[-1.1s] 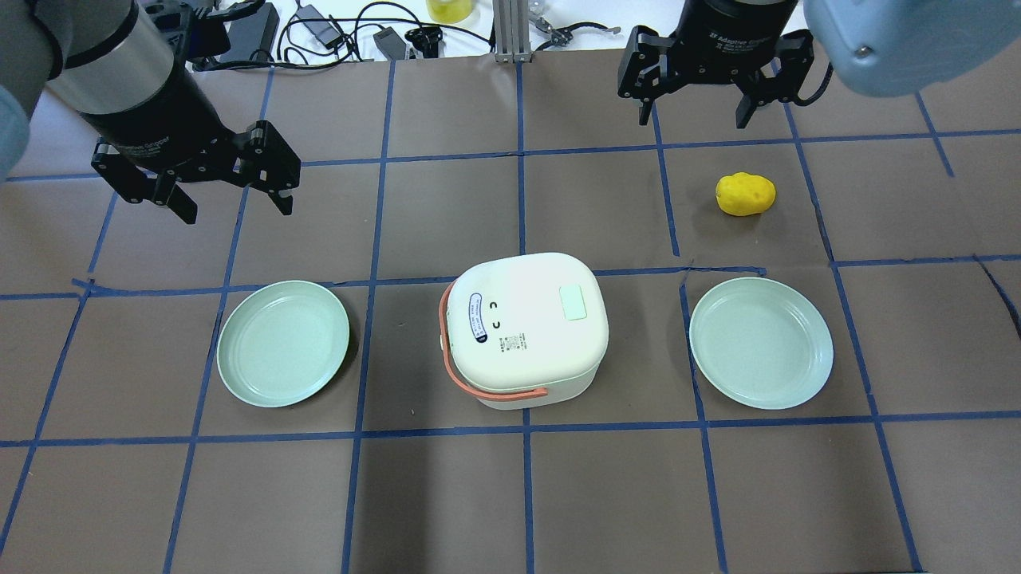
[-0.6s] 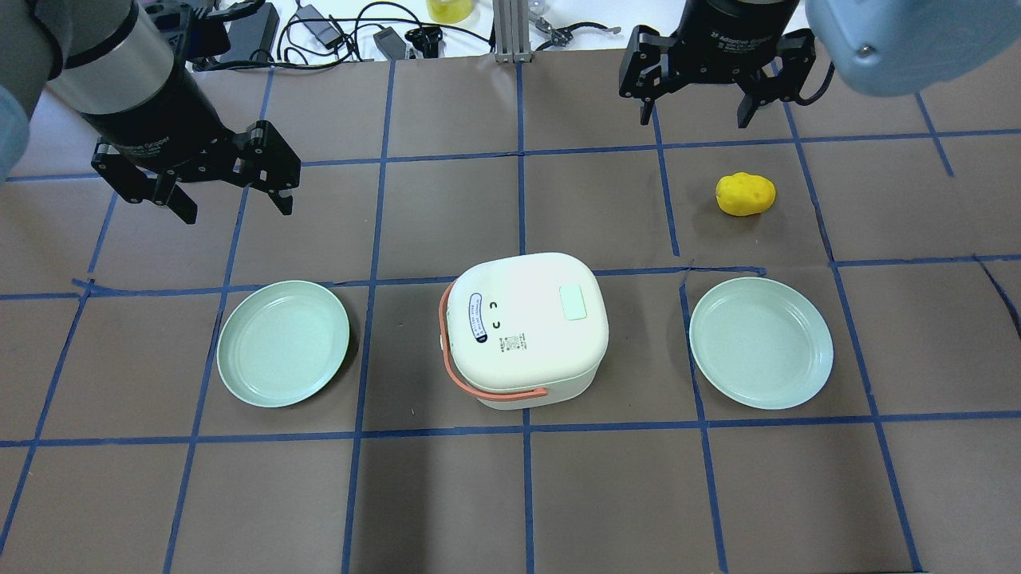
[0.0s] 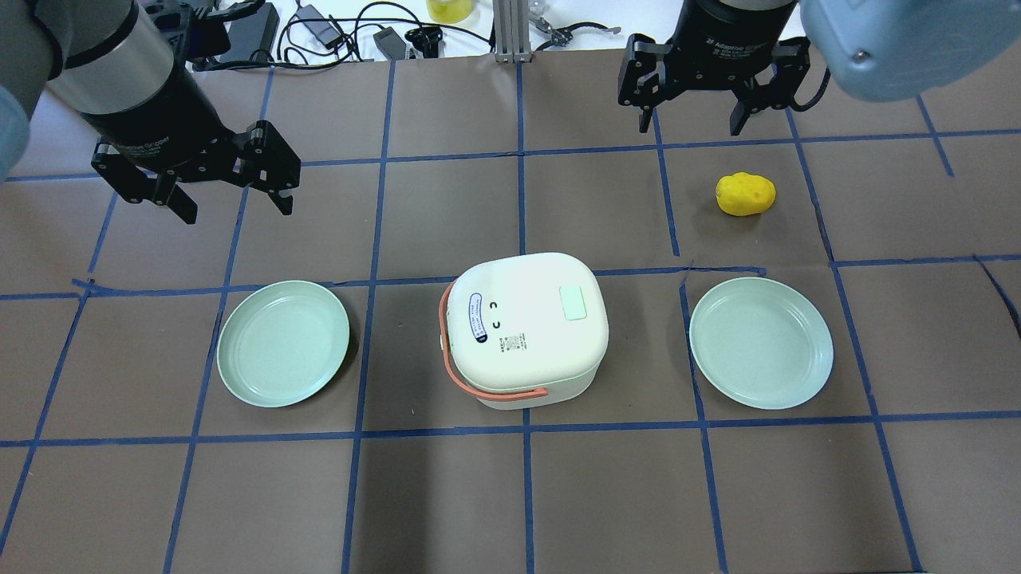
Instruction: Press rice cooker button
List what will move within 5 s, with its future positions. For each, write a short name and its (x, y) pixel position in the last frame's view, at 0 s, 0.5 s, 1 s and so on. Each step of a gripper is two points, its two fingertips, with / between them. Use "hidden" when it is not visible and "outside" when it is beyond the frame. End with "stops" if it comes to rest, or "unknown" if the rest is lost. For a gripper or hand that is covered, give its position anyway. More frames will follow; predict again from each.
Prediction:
white rice cooker lid: (528, 320) (528, 320) (528, 320) (528, 320) (528, 320) (527, 317) (525, 310) (465, 299) (450, 297) stops
robot's right gripper: (645, 134)/(724, 137) (650, 174)/(668, 175) (606, 242)/(612, 242) (575, 285)/(580, 285) (572, 303)/(577, 302) (572, 304)/(578, 303) (568, 253)/(605, 252) (637, 138)/(723, 139) (681, 103)/(769, 105) stops

